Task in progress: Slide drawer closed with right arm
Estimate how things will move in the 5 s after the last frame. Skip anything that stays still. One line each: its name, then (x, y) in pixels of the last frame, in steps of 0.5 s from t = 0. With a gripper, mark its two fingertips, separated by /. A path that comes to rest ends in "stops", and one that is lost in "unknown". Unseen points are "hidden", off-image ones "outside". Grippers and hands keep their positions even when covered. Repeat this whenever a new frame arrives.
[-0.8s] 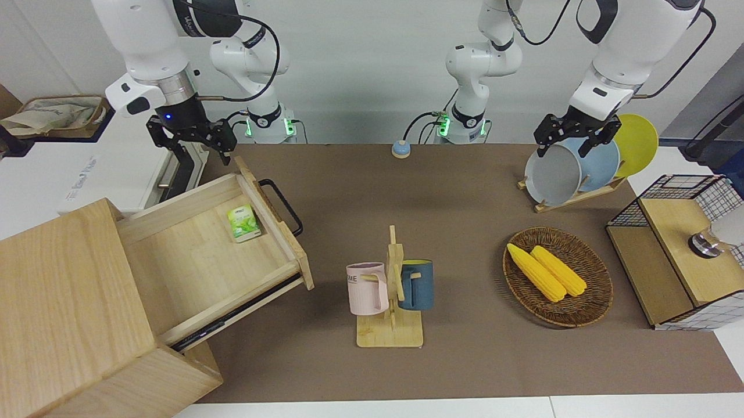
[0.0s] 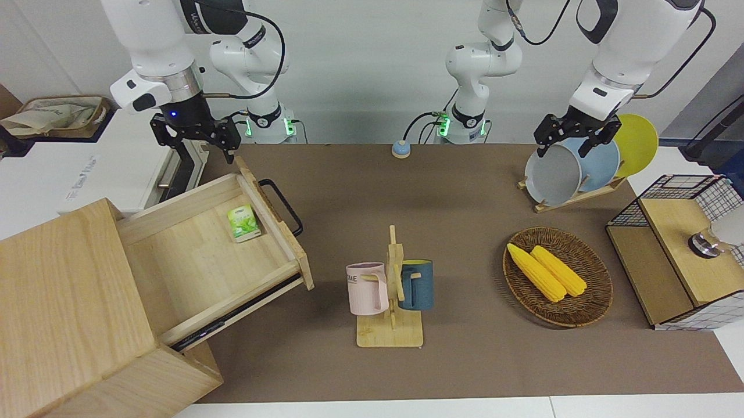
wooden drawer with black handle: (210, 253) (210, 253) (210, 253) (210, 253) (210, 253) (210, 253) (210, 253) (210, 253) (210, 253) (197, 260) (181, 268)
small green box: (243, 223) (243, 223) (243, 223) (243, 223) (243, 223) (243, 223) (243, 223) (243, 223) (243, 223) (227, 230) (210, 239)
left gripper: (178, 156)/(230, 160) (191, 159)/(221, 162) (204, 163)/(212, 165) (231, 159)/(236, 159) (261, 153)/(265, 153) (290, 147)/(294, 147) (321, 168)/(325, 168) (314, 192)/(319, 192) (301, 217)/(306, 216) (284, 231)/(289, 230) (266, 244)/(270, 243)

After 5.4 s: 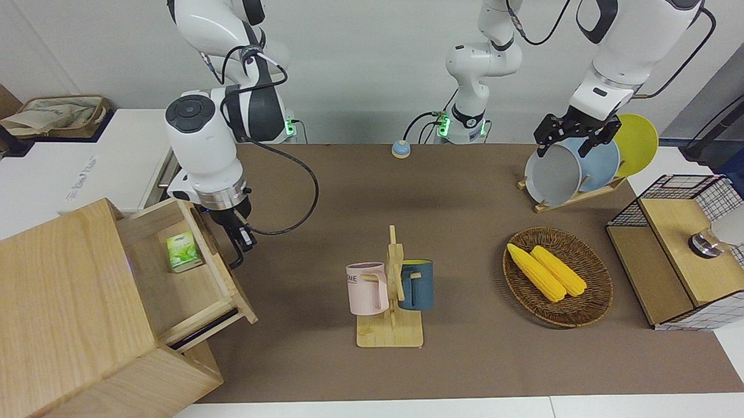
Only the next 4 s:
wooden drawer with black handle: (157, 281) (130, 296) (113, 305) (109, 308) (105, 310) stops
small green box: (184, 251) (155, 265) (136, 275) hidden hidden hidden hidden hidden hidden
left gripper: (241, 252)/(245, 251) (211, 260)/(216, 259) (191, 266)/(195, 265) (188, 266)/(193, 265) (185, 267)/(190, 266) (202, 262)/(207, 260) (239, 229)/(244, 229) (237, 186)/(242, 186) (219, 173)/(224, 173)

